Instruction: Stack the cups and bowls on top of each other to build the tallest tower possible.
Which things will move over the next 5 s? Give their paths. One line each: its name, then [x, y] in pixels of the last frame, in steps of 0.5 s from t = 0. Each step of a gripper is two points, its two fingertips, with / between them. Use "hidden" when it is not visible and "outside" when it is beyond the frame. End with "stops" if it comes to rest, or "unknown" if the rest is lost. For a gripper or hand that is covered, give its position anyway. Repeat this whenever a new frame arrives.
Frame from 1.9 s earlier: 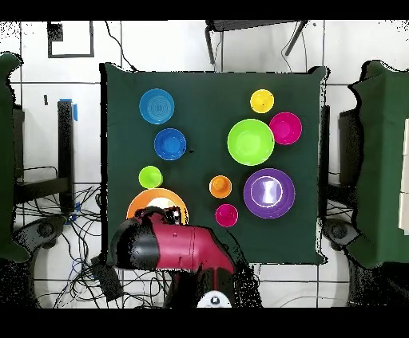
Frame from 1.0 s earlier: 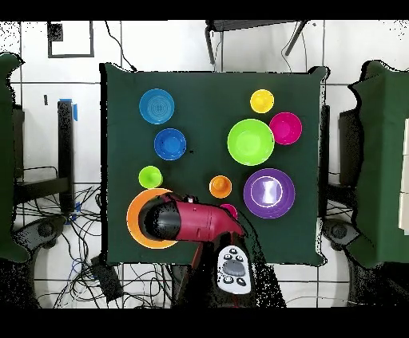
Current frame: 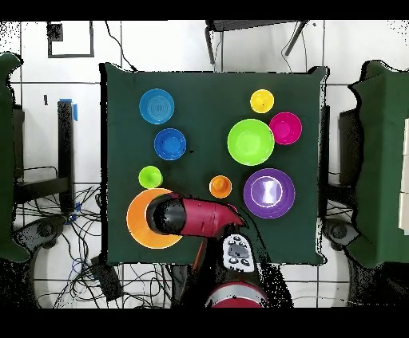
large orange bowl: [157, 218] [157, 218] [157, 218] [157, 218] [156, 219] [153, 218] [151, 214] [149, 205] [148, 206] [150, 203] [152, 192]
small lime green cup: [151, 177] [151, 177] [151, 177] [151, 177] [150, 178] [149, 177] [149, 173] [146, 160] stops
gripper: [176, 200]/[189, 201] [178, 201]/[190, 201] [178, 201]/[189, 201] [175, 202]/[186, 203] [173, 207]/[184, 208] [175, 206]/[178, 206] [175, 203]/[176, 203] [175, 205]/[175, 205] [175, 212]/[175, 212] [176, 212]/[176, 212] [180, 201]/[180, 201]

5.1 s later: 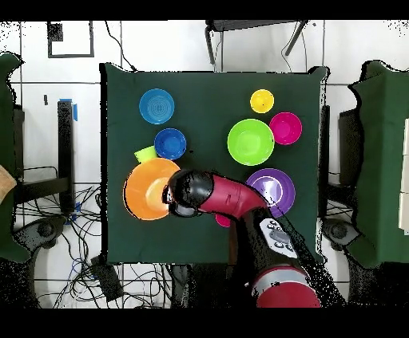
large orange bowl: [153, 189] [152, 164] [155, 146] [159, 132] [167, 123] [183, 121] [200, 121] [202, 122] [199, 120] [197, 118] [196, 117]
light blue cup: [157, 107] [157, 107] [157, 107] [157, 107] [157, 107] [163, 110] [161, 107] [150, 102] stops
dark blue cup: [170, 144] [170, 144] hidden hidden [170, 144] [174, 141] [182, 142] [185, 146] [184, 146] [182, 144] [181, 143]
gripper: [179, 199]/[179, 199] [177, 179]/[177, 179] [179, 161]/[179, 161] [185, 144]/[185, 144] [193, 132]/[193, 132] [209, 123]/[209, 123] [226, 130]/[226, 130] [226, 128]/[226, 128] [223, 126]/[223, 126] [216, 123]/[220, 125] [212, 123]/[223, 126]

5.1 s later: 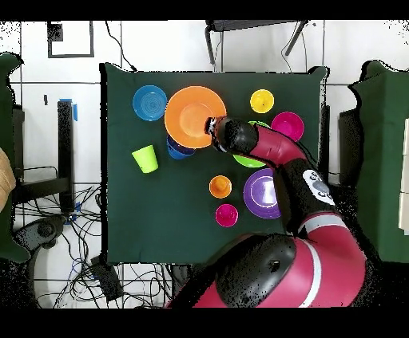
gripper: [211, 123]/[222, 125] [204, 122]/[217, 124] [206, 125]/[219, 127] [208, 128]/[220, 128] [207, 133]/[220, 134] [202, 141]/[215, 142] [188, 152]/[200, 152] [184, 153]/[197, 154] [179, 155]/[192, 157] [152, 157]/[164, 162] [145, 158]/[155, 164]

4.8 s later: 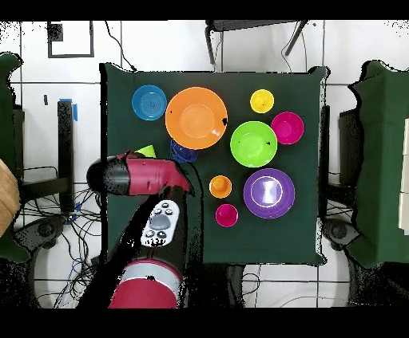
gripper: [146, 158]/[158, 163] [148, 160]/[158, 166] [154, 157]/[164, 164] [155, 156]/[164, 163] [157, 149]/[167, 156] [145, 138]/[155, 146] [128, 133]/[139, 140] [129, 144]/[139, 150] [138, 153]/[147, 158] [134, 152]/[142, 157] [131, 150]/[139, 155]

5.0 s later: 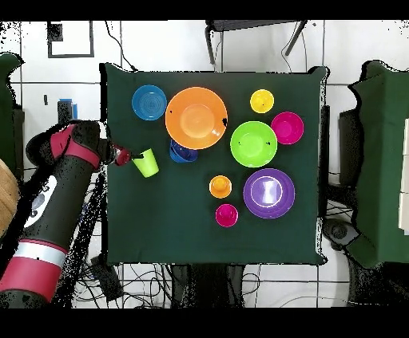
small lime green cup: [146, 163] [148, 163] [148, 163] [147, 164] [146, 166] [147, 168] [152, 169] [153, 169] [154, 170] [155, 172] [159, 176]
gripper: [131, 150]/[139, 155] [137, 151]/[144, 156] [141, 154]/[147, 159] [140, 157]/[146, 161] [134, 159]/[140, 164] [137, 163]/[143, 168] [147, 161]/[153, 166] [148, 161]/[155, 166] [149, 164]/[156, 169] [153, 166]/[160, 172] [158, 167]/[166, 173]

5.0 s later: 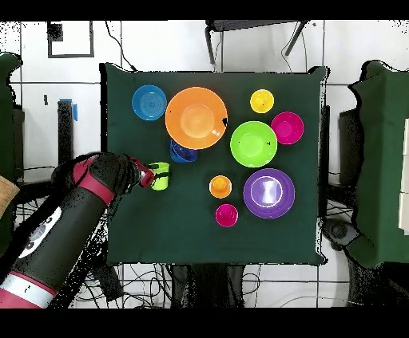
small lime green cup: [159, 176] [162, 191] [161, 200] [161, 208] [161, 212] [162, 212] hidden [162, 187] [152, 163] [135, 156] [132, 148]
gripper: [158, 167]/[166, 173] [163, 179]/[170, 186] [164, 191]/[172, 198] [160, 200]/[168, 207] [163, 213]/[168, 219] [169, 220]/[169, 220] [166, 221]/[166, 221] [169, 196]/[169, 196] [158, 172]/[158, 172] [143, 167]/[143, 167] [143, 154]/[143, 154]

